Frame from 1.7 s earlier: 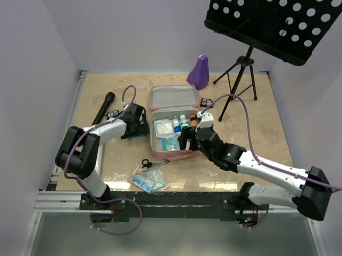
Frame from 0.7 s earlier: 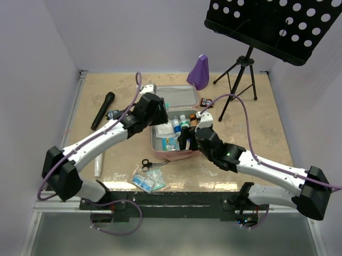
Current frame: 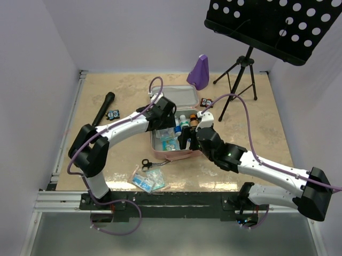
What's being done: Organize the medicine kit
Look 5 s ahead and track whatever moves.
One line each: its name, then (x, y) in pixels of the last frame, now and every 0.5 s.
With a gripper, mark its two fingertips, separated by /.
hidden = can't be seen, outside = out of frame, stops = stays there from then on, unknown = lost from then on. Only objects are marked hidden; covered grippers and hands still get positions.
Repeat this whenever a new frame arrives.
pink medicine case: (176, 123) (176, 123) (176, 123) (175, 122) (170, 123) (159, 126) (153, 127) stops
small clear and teal pouch: (166, 132) (166, 131) (166, 131) (165, 131) (161, 132) (151, 138) (146, 141) stops
black-handled scissors: (153, 165) (153, 165) (153, 165) (153, 165) (153, 166) (152, 169) (150, 172) stops
robot's left gripper: (156, 126)/(171, 124) (133, 118)/(148, 112) (134, 126)/(148, 120) (137, 127)/(151, 122) (136, 133)/(149, 128) (130, 135)/(143, 130) (123, 135)/(137, 129) (120, 129)/(134, 122) (124, 134)/(137, 127) stops
robot's right gripper: (179, 137)/(195, 134) (190, 129)/(207, 129) (200, 118)/(215, 122) (190, 115)/(204, 117) (184, 111)/(195, 112) (165, 114)/(176, 113) (161, 113)/(174, 112) (174, 111)/(189, 112) (184, 136)/(196, 139) (183, 142)/(192, 144) (187, 129)/(191, 130)

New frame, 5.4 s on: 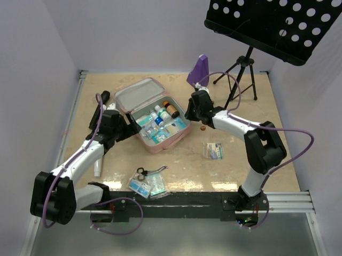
pink medicine case: (154, 115) (159, 109) (160, 108) (160, 108) (160, 108) (156, 115) (153, 121) stops
small clear and teal pouch: (148, 125) (151, 118) (152, 117) (152, 117) (152, 117) (153, 125) (158, 133) (165, 133) (168, 132) stops
black microphone: (99, 110) (93, 109) (90, 109) (89, 109) (93, 109) (96, 109) stops
robot's left gripper: (128, 134)/(140, 128) (129, 131)/(142, 125) (128, 126)/(141, 120) (128, 124)/(141, 118) (127, 125)/(140, 119) (128, 125)/(140, 119) (128, 125)/(140, 119) (128, 126)/(140, 120) (128, 128)/(141, 122) stops
robot's right gripper: (187, 115)/(189, 115) (189, 110)/(191, 110) (185, 105)/(197, 105) (182, 121)/(192, 126) (177, 125)/(186, 131) (182, 124)/(186, 125) (189, 119)/(191, 119) (192, 112)/(193, 112) (189, 108)/(195, 107) (184, 101)/(184, 101) (178, 122)/(178, 122)

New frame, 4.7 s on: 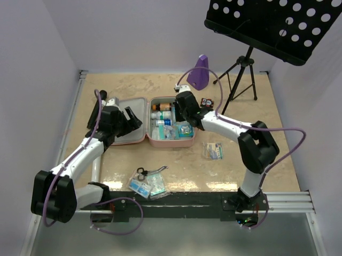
black-handled scissors: (150, 172) (150, 172) (150, 172) (150, 172) (150, 172) (150, 172) (150, 172) (150, 172) (147, 171) (143, 171) (142, 170)
robot's left gripper: (129, 128)/(141, 123) (128, 131)/(141, 125) (128, 131)/(141, 125) (125, 132)/(138, 126) (118, 132)/(133, 123) (117, 137)/(131, 128) (117, 138)/(131, 129) (117, 141)/(131, 132) (118, 144)/(132, 135) (119, 144)/(133, 135) (115, 143)/(130, 133)
robot's right gripper: (177, 114)/(177, 114) (176, 122)/(177, 122) (171, 123)/(171, 122) (175, 108)/(179, 107) (159, 159)/(170, 151) (153, 180)/(162, 171) (156, 166)/(165, 160) (162, 168)/(169, 163) (161, 169)/(168, 163) (154, 165)/(161, 160) (152, 162)/(160, 155)

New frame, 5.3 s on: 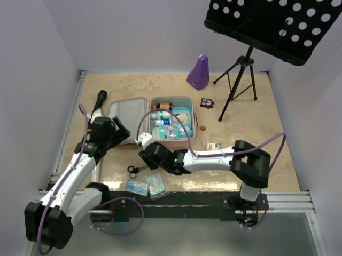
black-handled scissors: (141, 169) (141, 169) (141, 169) (141, 169) (141, 169) (143, 167) (145, 163) stops
robot's left gripper: (116, 141)/(129, 132) (128, 148)/(132, 146) (130, 159)/(130, 159) (130, 164)/(130, 164) (131, 167)/(131, 167) (136, 162)/(136, 162) (141, 154)/(141, 154) (142, 153)/(142, 153) (142, 152)/(142, 152) (142, 152)/(142, 152) (141, 149)/(141, 149)
robot's right gripper: (147, 160)/(152, 154) (147, 162)/(152, 156) (148, 162)/(153, 157) (149, 159)/(154, 155) (147, 161)/(151, 157) (152, 166)/(156, 162) (151, 164)/(158, 157) (149, 164)/(155, 158) (148, 165)/(153, 158) (146, 166)/(153, 159) (146, 163)/(153, 156)

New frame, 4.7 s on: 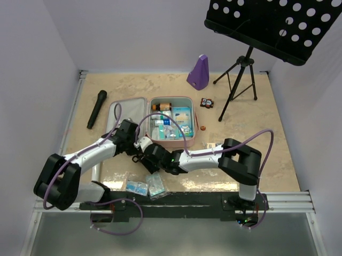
robot's left gripper: (142, 151)/(142, 151) (138, 144)/(138, 144) (124, 137)/(124, 137) (112, 139)/(112, 138) (116, 139)/(117, 138) (109, 142)/(123, 129) (105, 133)/(115, 119) stops
robot's right gripper: (147, 166)/(153, 158) (146, 163)/(152, 156) (136, 159)/(141, 153) (130, 158)/(133, 154) (132, 160)/(138, 153) (135, 161)/(143, 152) (137, 162)/(143, 156) (136, 156)/(140, 152) (136, 158)/(140, 153) stops

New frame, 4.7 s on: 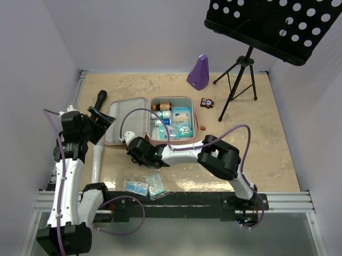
black-handled scissors: (144, 163) (148, 163) (151, 163) (152, 163) (151, 163) (151, 162) (151, 161) (151, 161) (151, 161) (151, 161) (153, 163)
robot's right gripper: (136, 156)/(137, 155) (139, 157)/(140, 155) (141, 154)/(141, 154) (143, 157)/(147, 154) (145, 157)/(150, 152) (144, 154)/(149, 149) (144, 152)/(149, 147) (143, 153)/(147, 148) (143, 155)/(148, 150) (145, 154)/(146, 153) (147, 155)/(147, 155)

